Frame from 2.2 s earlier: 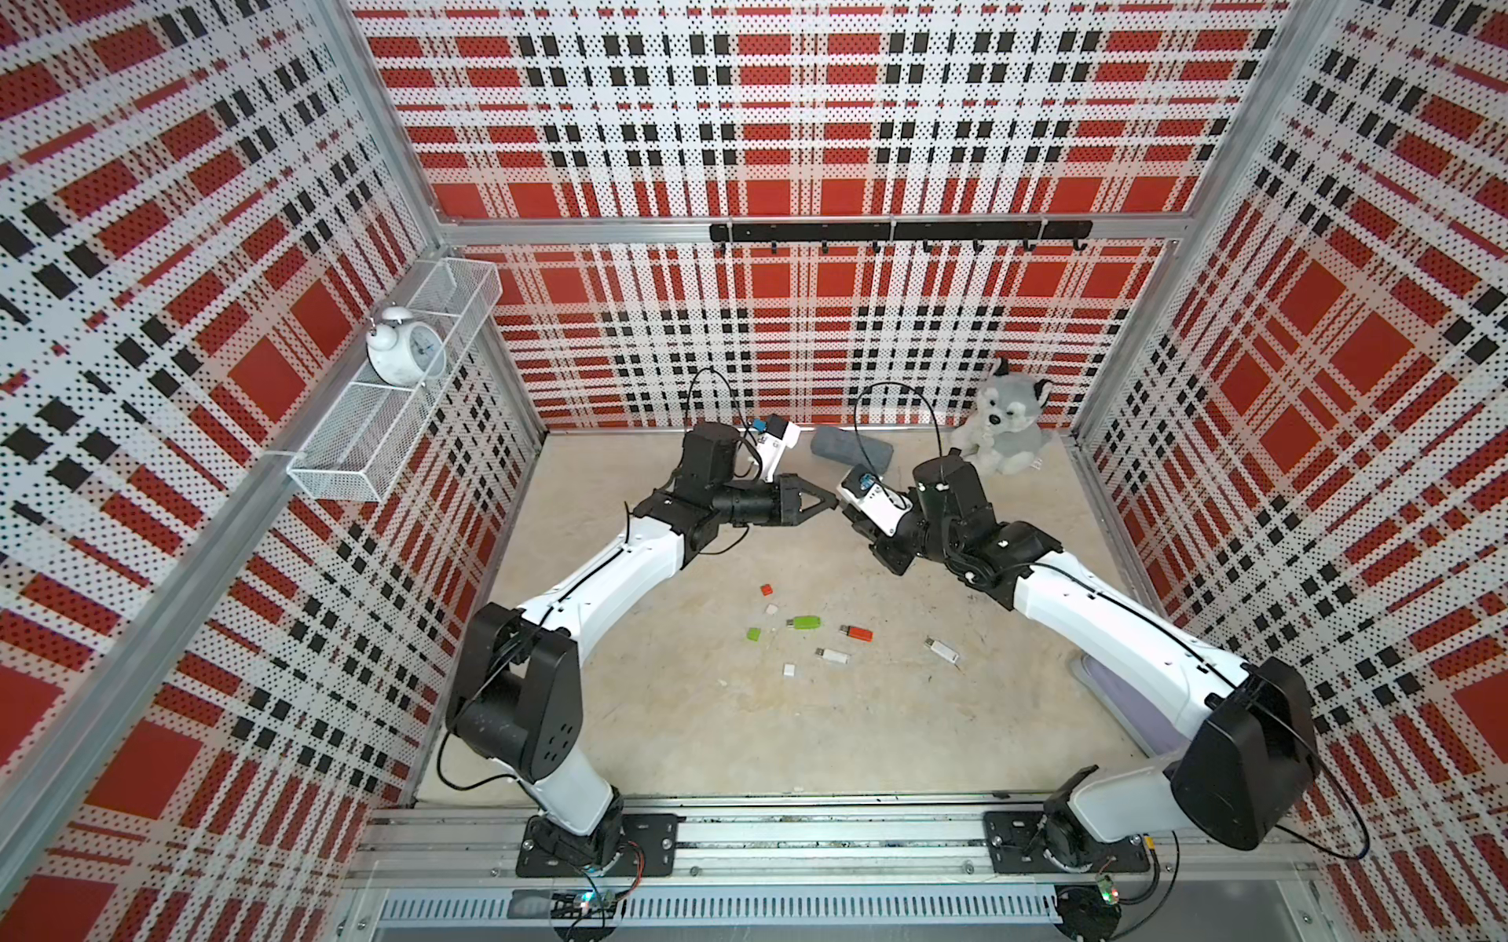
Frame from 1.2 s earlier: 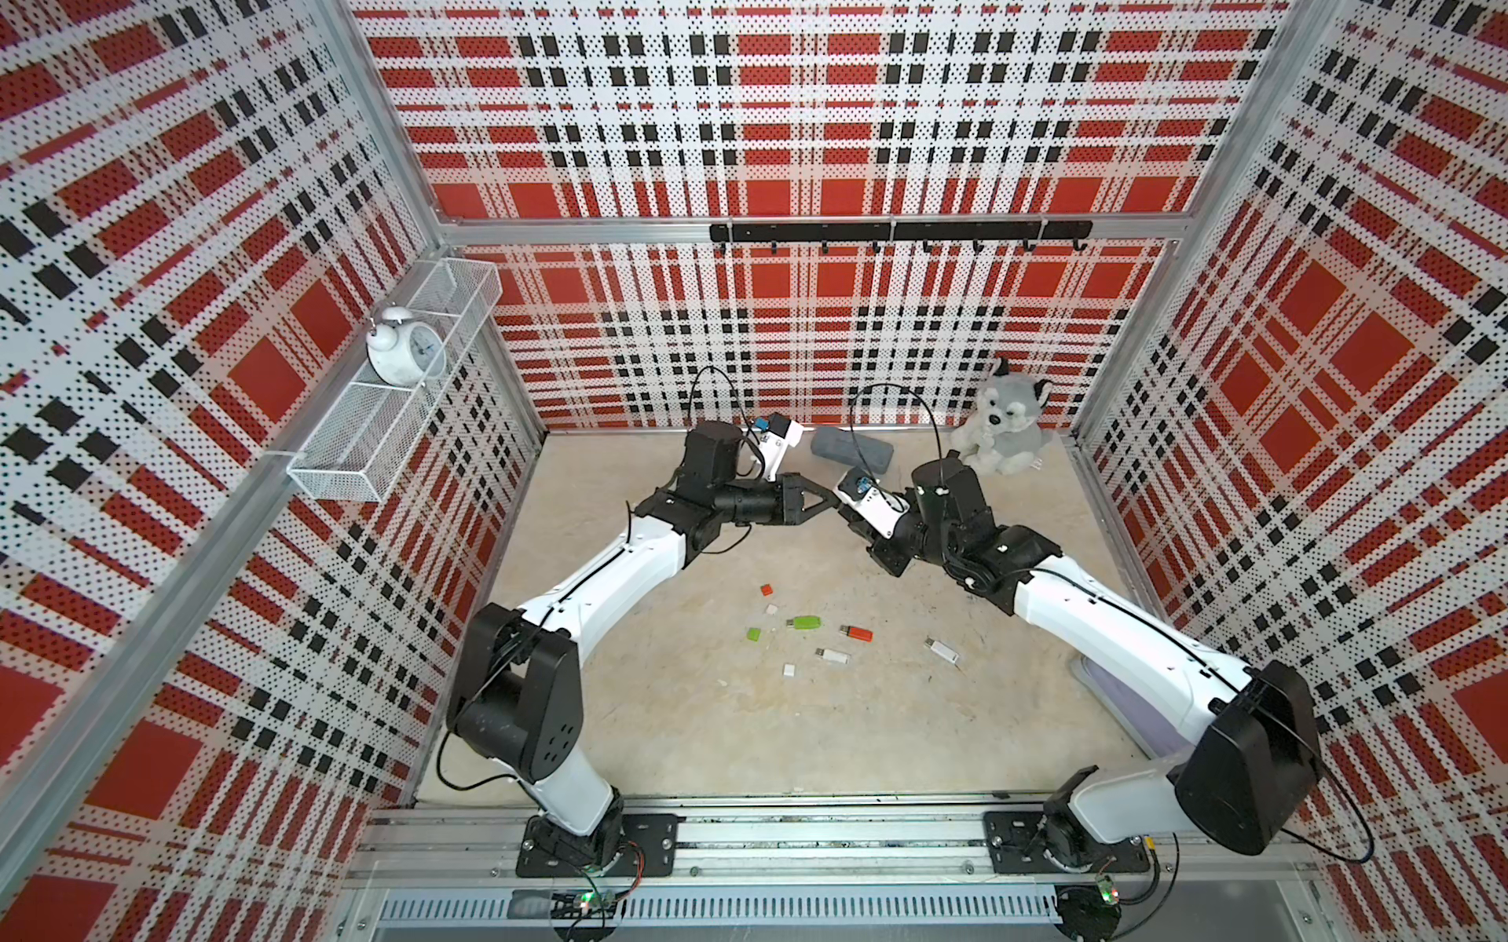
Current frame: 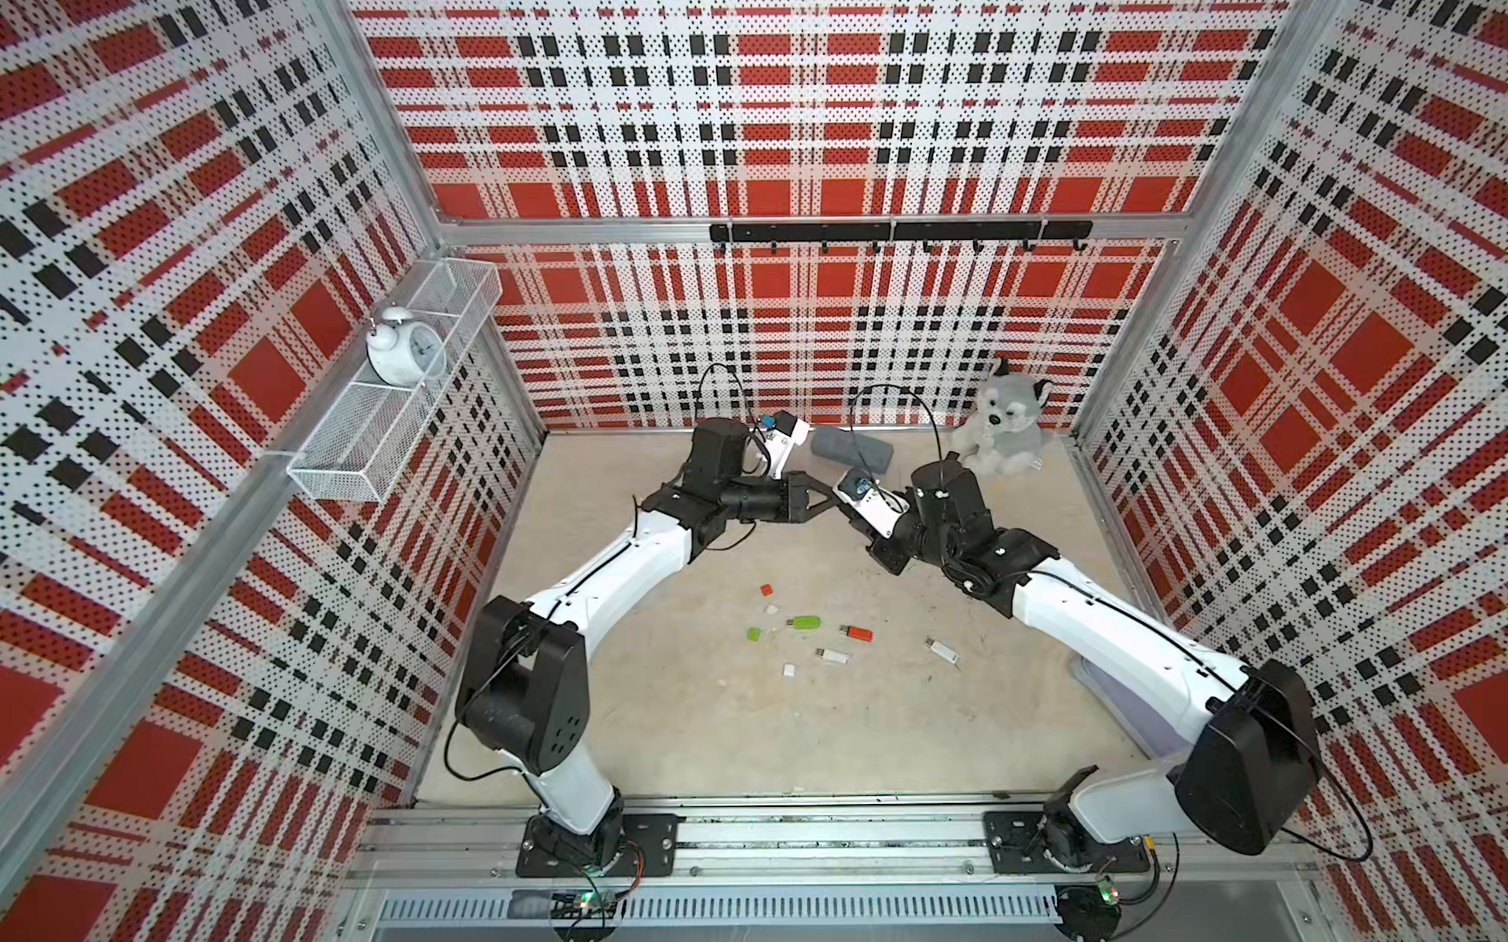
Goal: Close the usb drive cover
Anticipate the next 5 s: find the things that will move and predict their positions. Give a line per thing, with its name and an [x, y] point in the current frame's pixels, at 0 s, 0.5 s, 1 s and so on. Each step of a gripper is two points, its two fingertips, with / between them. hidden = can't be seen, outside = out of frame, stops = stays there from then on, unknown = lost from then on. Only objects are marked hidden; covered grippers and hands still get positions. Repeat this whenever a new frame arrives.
black usb drive: [846, 511] [846, 511] [846, 511] [849, 519] [863, 559] [879, 596] stops
robot's left gripper: [840, 499]/[843, 499] [840, 500]/[843, 500] [841, 499]/[844, 499] [841, 504]/[853, 505] [748, 468]/[792, 469] [680, 490]/[736, 486] [665, 494]/[718, 486] [652, 535]/[696, 513] [656, 545]/[698, 522] [644, 535]/[689, 515] [642, 530]/[688, 511]
robot's right gripper: [852, 521]/[859, 512] [851, 521]/[857, 512] [850, 520]/[857, 511] [847, 516]/[854, 506] [877, 558]/[884, 552] [883, 603]/[890, 599] [888, 610]/[903, 600] [813, 569]/[822, 550] [783, 569]/[785, 551] [782, 576]/[784, 559] [777, 594]/[778, 575]

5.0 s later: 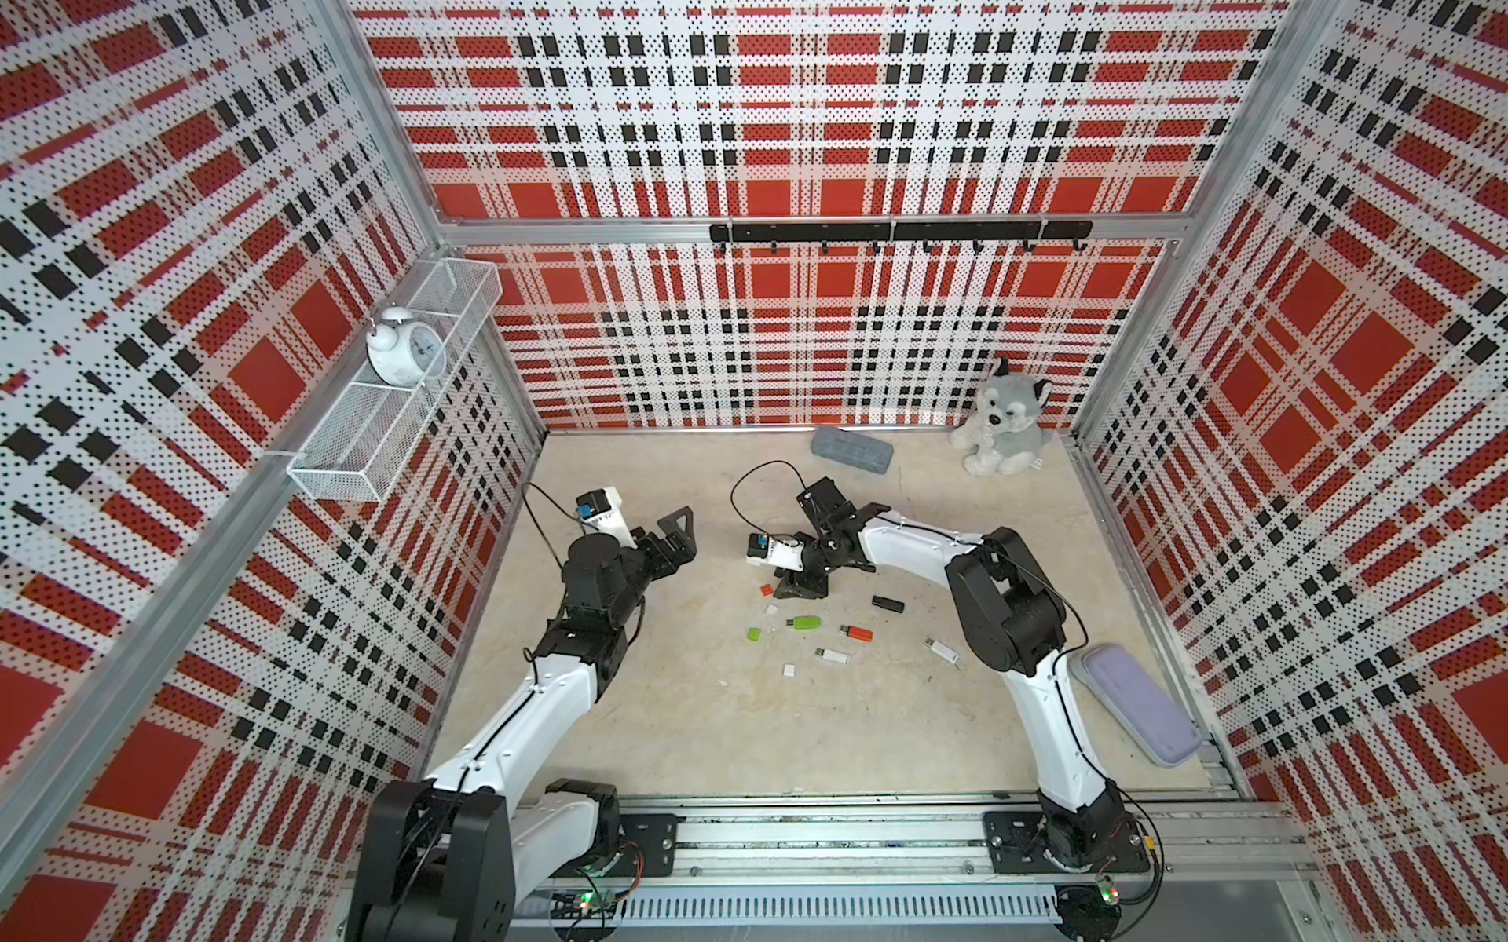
red usb cap: [766, 589] [766, 589] [766, 589] [766, 589] [775, 582] [787, 572] [800, 557] [813, 542] [813, 542] [813, 537] [780, 508]
robot's left gripper: [642, 530]/[688, 511] [641, 531]/[687, 513] [639, 530]/[685, 511] [636, 529]/[682, 510] [636, 530]/[683, 511] [702, 535]/[740, 526] [781, 534]/[801, 533] [811, 540]/[821, 540] [817, 541]/[820, 541] [808, 537]/[811, 537] [776, 507]/[779, 508]
robot's right gripper: [777, 594]/[778, 575] [770, 596]/[770, 578] [769, 595]/[769, 581] [768, 596]/[767, 584] [767, 593]/[767, 585] [793, 568]/[794, 560] [817, 554]/[819, 543] [818, 548]/[821, 537] [818, 548]/[821, 537] [826, 552]/[836, 527] [861, 598]/[870, 584]

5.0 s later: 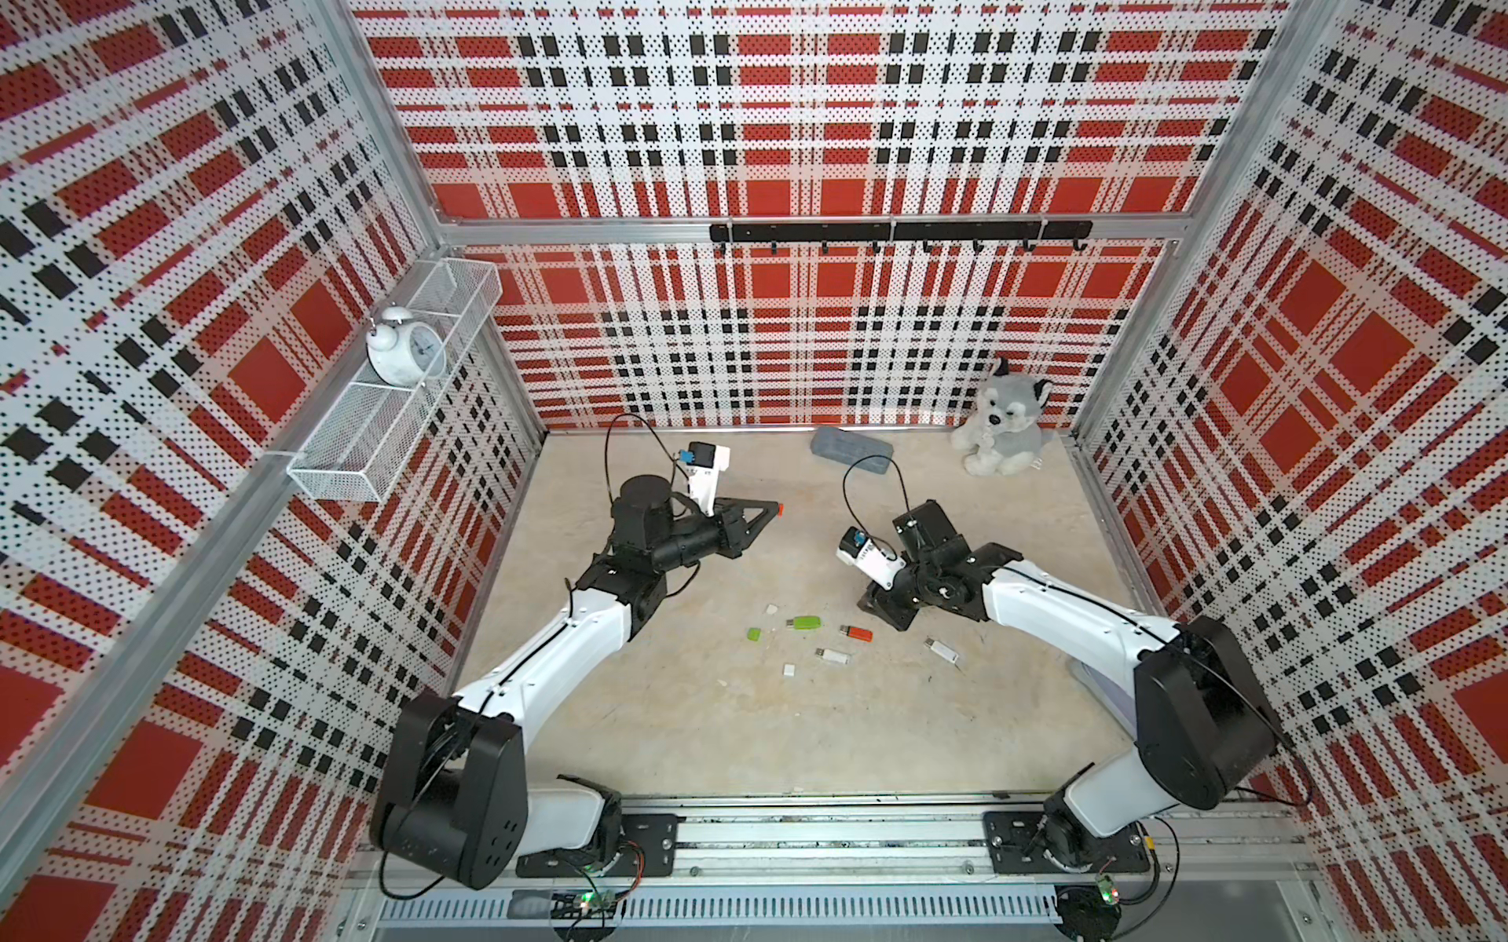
red usb cap: [778, 506] [751, 501] [747, 499] [747, 499] [799, 507] [831, 515] [841, 518] stops
red usb drive: [855, 631] [855, 631] hidden hidden [863, 559] [864, 539] [860, 531] stops
robot's left gripper: [773, 507]/[777, 507] [744, 500]/[747, 500] [740, 498]/[743, 498] [741, 500]/[745, 500] [798, 505]/[801, 505] [836, 516]/[839, 517] stops
robot's right gripper: [861, 605]/[871, 590] [857, 639]/[868, 624] [858, 642]/[866, 628] [861, 636]/[865, 629] [866, 563]/[871, 555] [875, 541]/[880, 532] [868, 536]/[873, 527] stops

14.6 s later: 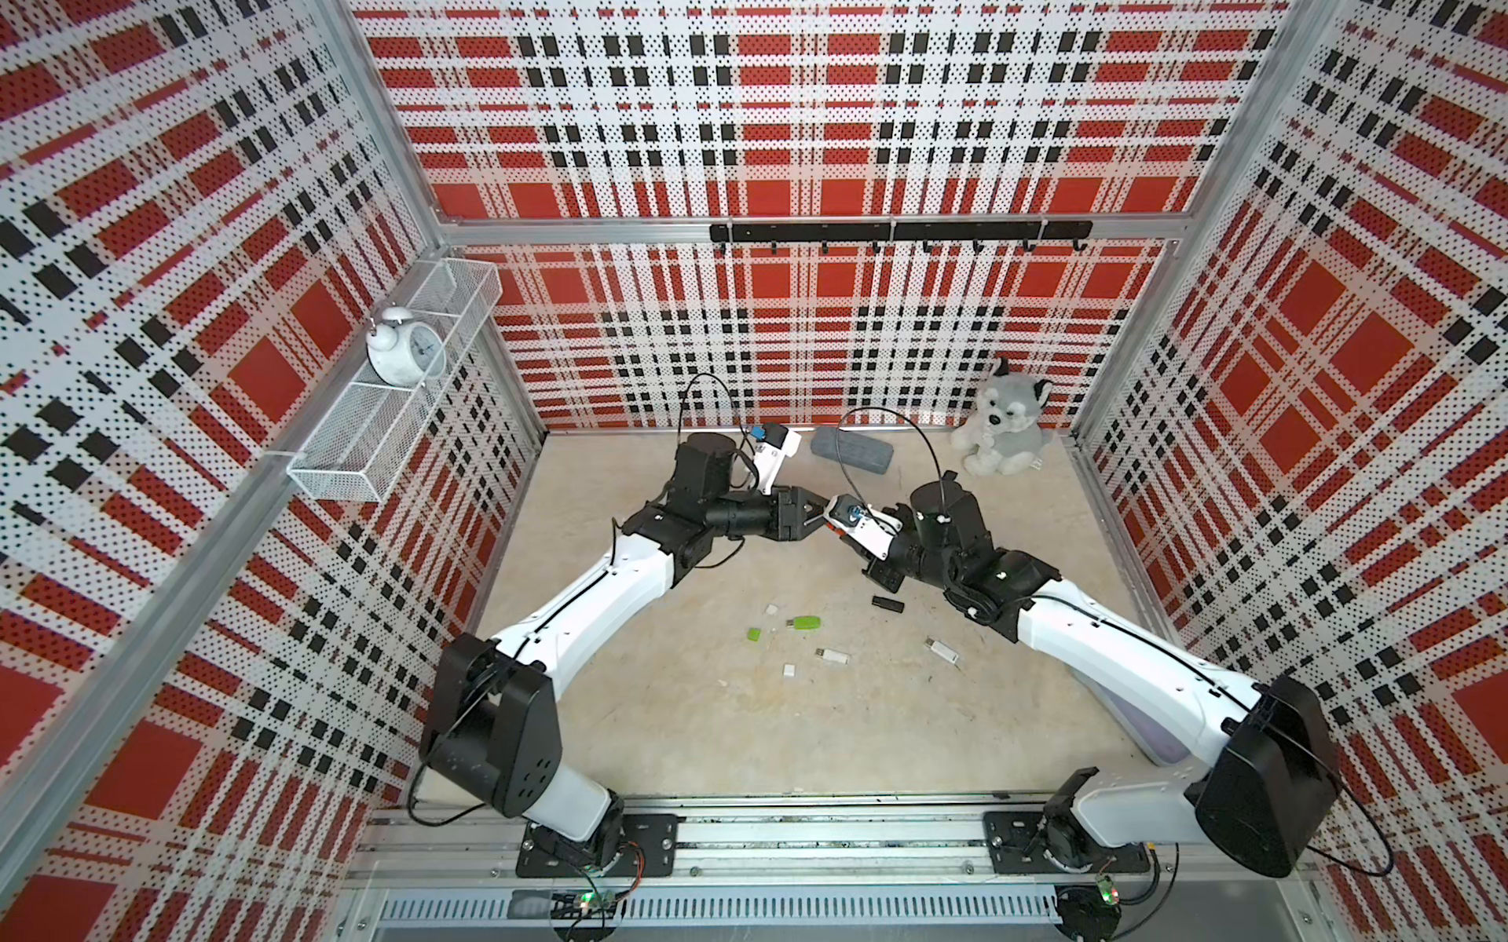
red usb cap: [827, 523] [839, 539] [827, 568] [833, 577] [834, 579] hidden hidden hidden hidden hidden hidden
red usb drive: [836, 532] [846, 546] [834, 575] [842, 584] [844, 586] hidden hidden hidden hidden hidden hidden
robot's left gripper: [822, 507]/[838, 510] [727, 496]/[774, 498] [673, 488]/[727, 486] [670, 489]/[724, 485] [651, 503]/[699, 489] [636, 553]/[673, 526] [626, 562]/[664, 536] [627, 563]/[665, 536] [627, 563]/[666, 537] [634, 563]/[670, 541] [718, 558]/[746, 552]
robot's right gripper: [845, 535]/[849, 526] [851, 554]/[856, 547] [841, 584]/[846, 579] [846, 592]/[853, 585] [844, 588]/[859, 573] [777, 611]/[784, 590] [758, 646]/[763, 627] [755, 645]/[761, 626] [751, 639]/[755, 626] [755, 640]/[757, 631] [791, 594]/[794, 584]

